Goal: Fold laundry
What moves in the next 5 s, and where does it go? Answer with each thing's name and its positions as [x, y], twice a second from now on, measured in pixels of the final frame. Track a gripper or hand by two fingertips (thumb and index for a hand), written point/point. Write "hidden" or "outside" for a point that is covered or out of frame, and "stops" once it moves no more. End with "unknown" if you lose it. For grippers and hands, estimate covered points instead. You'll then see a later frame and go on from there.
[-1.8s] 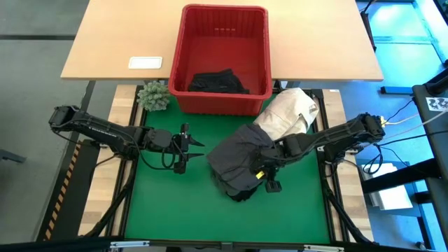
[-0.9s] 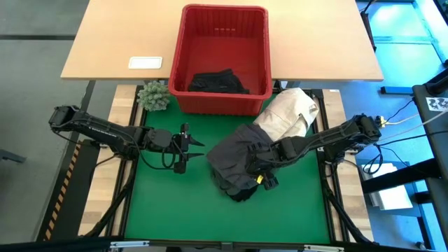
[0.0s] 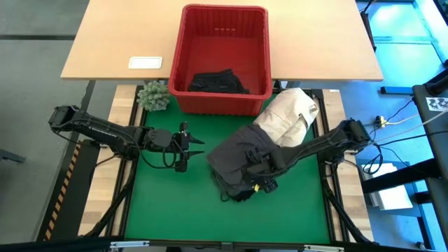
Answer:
folded dark gray garment: [241, 157] [242, 155] [240, 154] [238, 152] [238, 152] [237, 150] [237, 149] [235, 145] [231, 139] [228, 124] [219, 95]
left gripper: [205, 143]/[205, 152] [204, 143]/[204, 152] [208, 150]/[207, 160] [211, 158]/[209, 167] [212, 155]/[210, 167] [215, 149]/[213, 166] [218, 149]/[217, 162] [217, 147]/[217, 153] [216, 140]/[216, 143] [212, 124]/[213, 127] [202, 97]/[203, 100]
right gripper: [237, 170]/[241, 182] [235, 172]/[239, 182] [233, 169]/[236, 177] [231, 166]/[233, 172] [229, 164]/[231, 168] [227, 160]/[228, 163] [226, 157]/[227, 160] [225, 151]/[226, 155] [224, 144]/[225, 148] [223, 131]/[225, 134] [226, 105]/[228, 109]

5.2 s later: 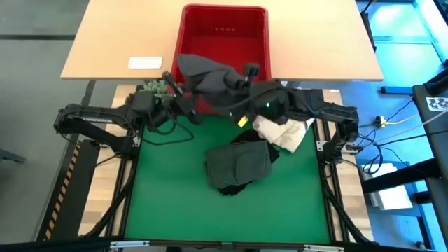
folded dark gray garment: [214, 81] [211, 62] [214, 52] [216, 43] [222, 53] [223, 69] [223, 79] stops
left gripper: [197, 85]/[198, 87] [194, 60]/[195, 63] [195, 46]/[197, 48] [197, 39]/[198, 41] [203, 44]/[204, 47] [208, 58]/[209, 64] [206, 72]/[204, 83] [198, 79]/[196, 91] [198, 105]/[196, 116] [207, 143]/[205, 154] [211, 166]/[208, 177]
right gripper: [228, 93]/[230, 97] [226, 66]/[227, 69] [226, 50]/[227, 53] [228, 45]/[230, 48] [224, 46]/[225, 49] [224, 62]/[225, 68] [225, 73]/[229, 84] [228, 78]/[231, 89] [226, 104]/[230, 116] [230, 148]/[233, 160] [241, 166]/[244, 178]
hand on the left: outside outside [162, 232]/[145, 229] [162, 217]/[146, 213] [174, 195]/[163, 188] [173, 209]/[167, 204] [172, 227]/[169, 216] [158, 241]/[157, 232] outside outside outside
hand on the right: outside outside [253, 250]/[259, 244] [254, 238]/[260, 228] [244, 203]/[248, 190] [240, 217]/[243, 205] [241, 234]/[243, 221] [247, 243]/[251, 228] outside outside outside

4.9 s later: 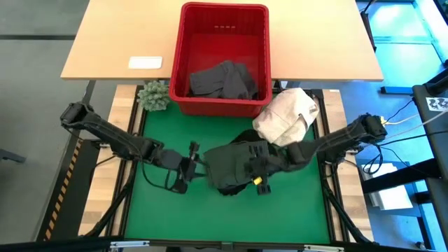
left gripper: [210, 165]/[207, 176] [213, 172]/[209, 182] [216, 178]/[211, 189] [215, 178]/[210, 189] [214, 178]/[209, 189] [215, 175]/[210, 187] [217, 171]/[213, 184] [218, 170]/[216, 179] [221, 170]/[219, 175] [224, 169]/[223, 172] [225, 167]/[225, 169]
right gripper: [242, 165]/[244, 177] [240, 170]/[244, 181] [239, 174]/[243, 185] [238, 174]/[242, 185] [237, 173]/[242, 184] [237, 173]/[241, 184] [236, 172]/[240, 184] [236, 172]/[240, 183] [236, 171]/[240, 182] [236, 171]/[240, 182] [242, 173]/[244, 185]

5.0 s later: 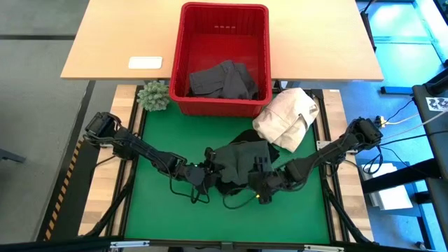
folded dark green garment: [241, 162] [241, 162] [240, 161] [240, 160] [237, 158] [228, 150] [217, 121] [213, 88] [216, 71] [217, 60] [218, 49]
left gripper: [225, 167]/[225, 169] [224, 165]/[224, 167] [224, 164]/[224, 167] [223, 163]/[223, 166] [220, 158]/[220, 161] [214, 145]/[214, 148] [197, 112]/[197, 115] [187, 80]/[187, 83] [188, 62]/[189, 65] [192, 46]/[193, 49] [194, 33]/[196, 36]
right gripper: [242, 173]/[244, 185] [246, 170]/[243, 182] [247, 167]/[244, 176] [248, 165]/[245, 171] [246, 164]/[244, 168] [242, 155]/[240, 159] [238, 120]/[238, 124] [240, 82]/[240, 85] [244, 60]/[244, 63] [245, 49]/[244, 53] [246, 43]/[245, 47]
hand on the left: outside outside outside outside outside outside outside outside [158, 215]/[144, 208] [161, 202]/[147, 195] [163, 187]/[149, 180]
hand on the right: outside outside outside outside outside outside outside outside [260, 225]/[270, 216] [259, 216]/[269, 206] [260, 206]/[271, 197]

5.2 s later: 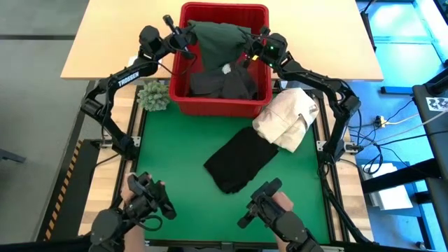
folded dark green garment: [218, 44] [219, 40] [216, 40] [218, 63] [221, 77] stops
left gripper: [195, 29]/[196, 31] [193, 26]/[194, 29] [191, 24]/[193, 27] [201, 54]/[202, 58] [205, 71]/[205, 78] [200, 70]/[199, 82] [197, 80]/[196, 92] [199, 110]/[197, 121] [201, 140]/[199, 150] [201, 155]/[199, 164] [200, 159]/[199, 169]
right gripper: [247, 41]/[246, 44] [248, 36]/[248, 39] [242, 36]/[241, 39] [237, 59]/[238, 62] [238, 72]/[240, 78] [236, 74]/[240, 85] [232, 87]/[236, 98] [231, 115]/[234, 126] [232, 139]/[235, 150] [235, 153]/[238, 164] [232, 160]/[235, 170]
hand on the left: [163, 183]/[149, 176] [159, 180]/[144, 173] [160, 181]/[146, 174] [165, 202]/[157, 195] [169, 221]/[167, 213] [158, 233]/[157, 222] [149, 245]/[150, 235] outside outside outside outside
hand on the right: [262, 203]/[272, 195] [264, 199]/[275, 191] [256, 197]/[267, 188] [251, 214]/[258, 204] [255, 229]/[261, 219] [257, 238]/[262, 225] [257, 249]/[261, 237] outside outside outside outside

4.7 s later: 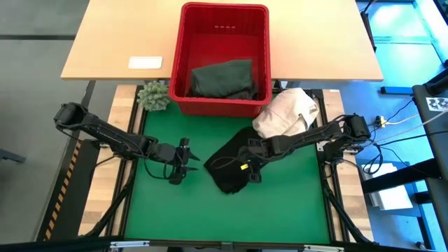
folded black garment: [241, 160] [241, 160] [240, 160] [239, 161] [237, 161] [236, 163] [236, 165] [236, 165] [235, 165] stops
left gripper: [201, 160]/[199, 169] [200, 158]/[199, 168] [200, 158]/[199, 168] [199, 155]/[198, 164] [197, 152]/[198, 160] [196, 150]/[198, 157] [200, 154]/[202, 160] [206, 159]/[206, 166] [208, 162]/[207, 170] [208, 165]/[208, 173] [208, 166]/[207, 174]
right gripper: [236, 159]/[239, 169] [230, 160]/[233, 171] [226, 163]/[230, 173] [226, 165]/[229, 173] [227, 167]/[229, 173] [227, 170]/[229, 174] [225, 171]/[228, 178] [225, 174]/[228, 184] [224, 178]/[228, 188] [222, 178]/[225, 188] [221, 177]/[224, 186]

